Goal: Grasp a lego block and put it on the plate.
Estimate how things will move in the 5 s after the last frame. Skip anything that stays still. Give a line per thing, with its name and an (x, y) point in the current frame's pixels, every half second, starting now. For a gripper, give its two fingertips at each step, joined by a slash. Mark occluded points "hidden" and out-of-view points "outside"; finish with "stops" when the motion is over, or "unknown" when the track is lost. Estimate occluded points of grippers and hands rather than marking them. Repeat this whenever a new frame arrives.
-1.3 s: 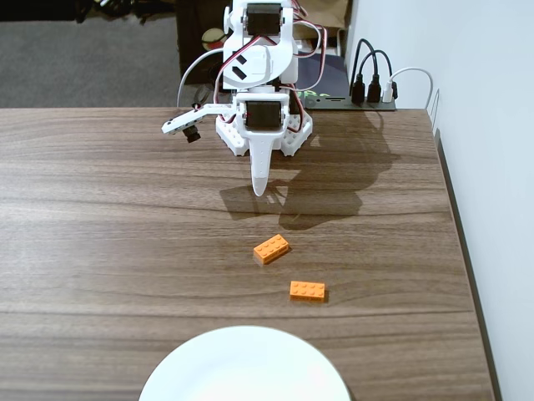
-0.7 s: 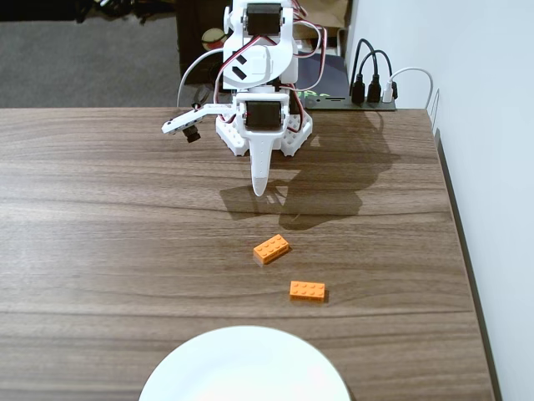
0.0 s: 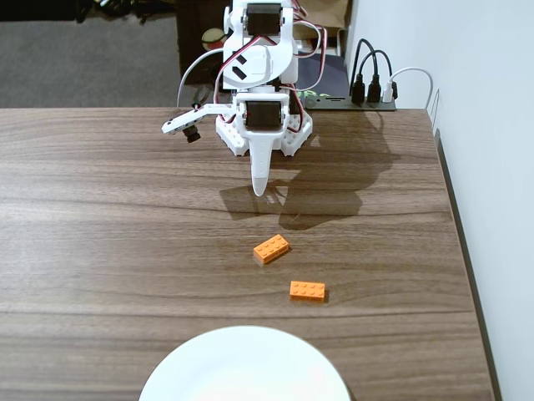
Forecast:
gripper: (259, 195)/(259, 195) (259, 195)/(259, 195) (257, 195)/(257, 196) (256, 200)/(256, 200) (258, 217)/(258, 217) (257, 224)/(257, 224) (252, 233)/(259, 241) (253, 240)/(261, 249) (260, 245)/(269, 254) (268, 244)/(277, 252) (268, 244)/(278, 253)

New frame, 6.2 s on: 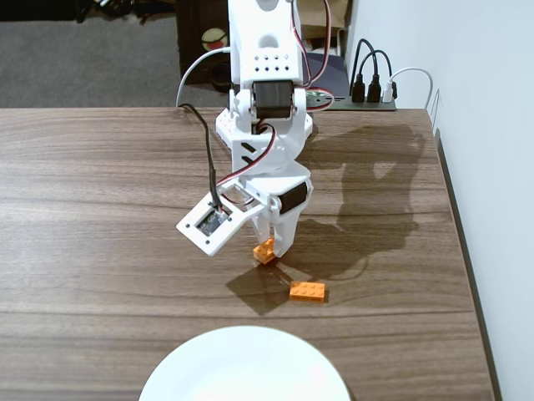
orange lego brick: (270, 249) (246, 251) (228, 294) (229, 335) (233, 356) (237, 366) (240, 373) stops
gripper: (267, 249)/(274, 254) (247, 249)/(253, 252) (225, 297)/(230, 301) (230, 343)/(233, 349) (235, 361)/(238, 368) (239, 361)/(242, 370) (241, 345)/(244, 355) (247, 271)/(247, 271) (248, 224)/(248, 224) (242, 215)/(242, 215) (252, 209)/(252, 209)

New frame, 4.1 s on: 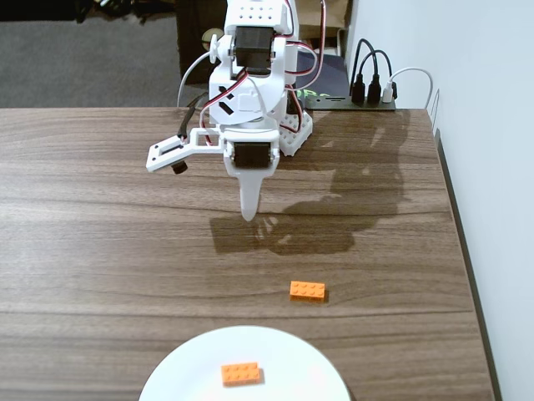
gripper: (248, 221)/(248, 221) (242, 214)/(242, 214) (254, 207)/(254, 207) (256, 198)/(256, 198) stops

